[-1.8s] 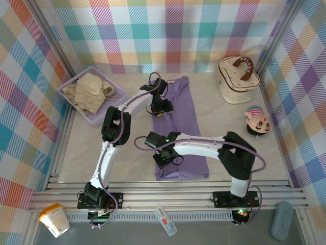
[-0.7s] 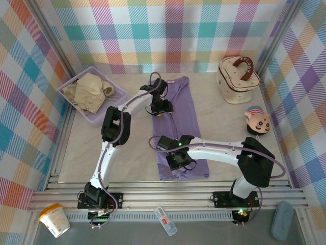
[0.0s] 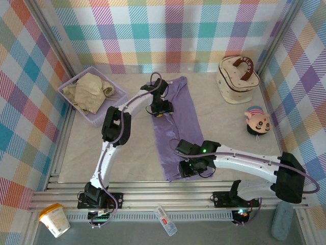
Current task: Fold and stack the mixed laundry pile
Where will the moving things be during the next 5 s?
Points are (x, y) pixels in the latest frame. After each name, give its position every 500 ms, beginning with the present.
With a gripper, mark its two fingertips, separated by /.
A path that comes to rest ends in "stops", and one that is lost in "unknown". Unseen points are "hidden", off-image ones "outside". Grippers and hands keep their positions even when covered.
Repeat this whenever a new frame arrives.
robot's left gripper: (162, 115)/(170, 113) (158, 113)/(172, 109) (156, 129)/(169, 124) (161, 129)/(174, 125) (161, 130)/(174, 125) (161, 130)/(174, 125) (161, 129)/(174, 125) (162, 128)/(175, 124) (157, 132)/(157, 132) (147, 141)/(147, 141) (143, 139)/(144, 139)
robot's right gripper: (184, 173)/(191, 171) (186, 160)/(195, 159) (185, 168)/(193, 168) (187, 167)/(196, 166) (190, 165)/(191, 165) (191, 170)/(192, 170) (196, 178)/(197, 178) (189, 158)/(198, 160) (180, 116)/(188, 117) (159, 97)/(166, 99) (159, 98)/(162, 99)

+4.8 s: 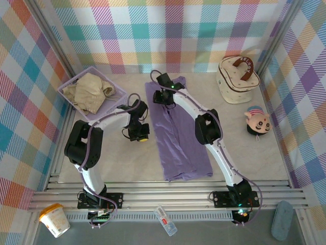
robot's left gripper: (145, 139)/(145, 139) (142, 139)/(143, 139) (142, 139)/(143, 139) (143, 133)/(144, 132) (154, 112)/(156, 111) (158, 108)/(160, 107) (158, 111)/(160, 110) stops
robot's right gripper: (157, 100)/(163, 101) (162, 98)/(162, 98) (162, 99)/(164, 100) (169, 96)/(170, 97) (189, 108)/(193, 113) (169, 85)/(177, 93) (177, 100)/(183, 105) (180, 98)/(180, 98) (189, 112)/(190, 112) (180, 97)/(185, 103) (182, 101)/(182, 101)

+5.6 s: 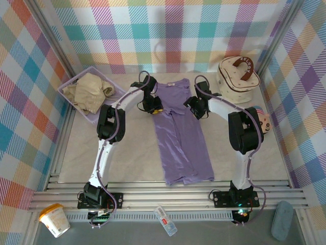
purple T-shirt: (179, 134) (179, 135) (177, 128) (174, 122) (174, 120) (174, 120) (174, 120) (174, 120) (173, 118) (170, 108) (169, 104)
robot's left gripper: (157, 112)/(160, 111) (157, 115)/(164, 112) (161, 108)/(167, 105) (152, 97)/(163, 88) (149, 105)/(165, 98) (148, 160)/(162, 156) (160, 167)/(168, 165) (164, 161)/(164, 161) (159, 154)/(159, 154) (152, 121)/(152, 121) (145, 99)/(156, 91)
robot's right gripper: (187, 106)/(194, 114) (192, 117)/(198, 121) (187, 124)/(193, 128) (179, 107)/(192, 116) (194, 129)/(209, 136) (199, 156)/(210, 162) (197, 154)/(205, 158) (199, 156)/(200, 157) (199, 151)/(199, 151) (188, 118)/(189, 118) (182, 88)/(192, 99)

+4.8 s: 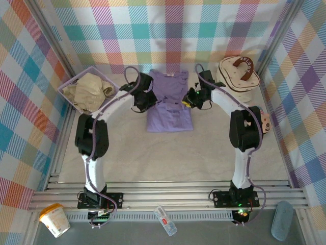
purple T-shirt: (169, 103) (169, 105) (169, 108) (170, 113) (171, 129) (172, 132) (172, 132) (172, 128) stops
robot's left gripper: (152, 104)/(152, 104) (145, 98)/(157, 90) (159, 122)/(159, 122) (158, 144)/(158, 144) (160, 138)/(161, 138) (175, 137)/(175, 137) (173, 137)/(173, 137) (169, 124)/(174, 124) (148, 139)/(159, 136) (148, 161)/(153, 159) (147, 163)/(155, 159)
robot's right gripper: (183, 102)/(185, 104) (186, 90)/(195, 98) (180, 115)/(182, 116) (185, 137)/(187, 138) (187, 142)/(202, 150) (198, 157)/(206, 161) (198, 154)/(201, 155) (196, 151)/(196, 152) (190, 150)/(191, 151) stops

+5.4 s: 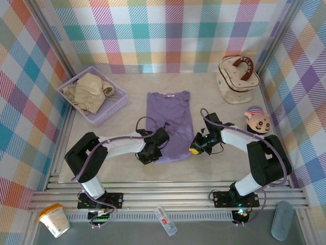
purple T-shirt: (170, 127) (174, 133) (173, 122) (173, 116) (174, 114) (174, 114) (175, 117) (175, 121) (176, 121) stops
robot's left gripper: (150, 161)/(153, 159) (150, 164)/(150, 164) (151, 136)/(151, 136) (155, 95)/(162, 91) (148, 99)/(162, 91) (154, 130)/(169, 123) (156, 123)/(169, 114) (153, 105)/(169, 98) (156, 112)/(159, 110) (160, 109)/(162, 108) (158, 112)/(162, 111)
robot's right gripper: (190, 150)/(191, 151) (194, 160)/(194, 160) (189, 136)/(190, 137) (192, 97)/(196, 103) (196, 87)/(206, 97) (186, 97)/(196, 102) (183, 116)/(193, 121) (185, 126)/(195, 131) (188, 132)/(191, 133) (193, 124)/(194, 124) (190, 130)/(199, 133)

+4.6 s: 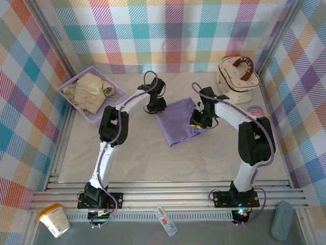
purple T-shirt: (179, 121) (178, 121) (181, 119) (183, 117) (185, 116) (185, 116) (185, 120) (184, 124) (183, 127) (184, 128) (188, 133)
robot's left gripper: (160, 111)/(162, 110) (157, 112)/(161, 111) (155, 114)/(158, 113) (157, 113)/(158, 112) (151, 115)/(162, 114) (154, 124)/(167, 121) (156, 129)/(169, 125) (157, 124)/(161, 123) (159, 135)/(159, 135) stops
robot's right gripper: (191, 125)/(195, 127) (191, 132)/(199, 135) (194, 131)/(196, 132) (205, 123)/(205, 123) (206, 121)/(214, 123) (202, 116)/(208, 117) (196, 136)/(201, 139) (200, 117)/(207, 122) (197, 111)/(202, 114) (199, 113)/(200, 113) (215, 130)/(215, 130)

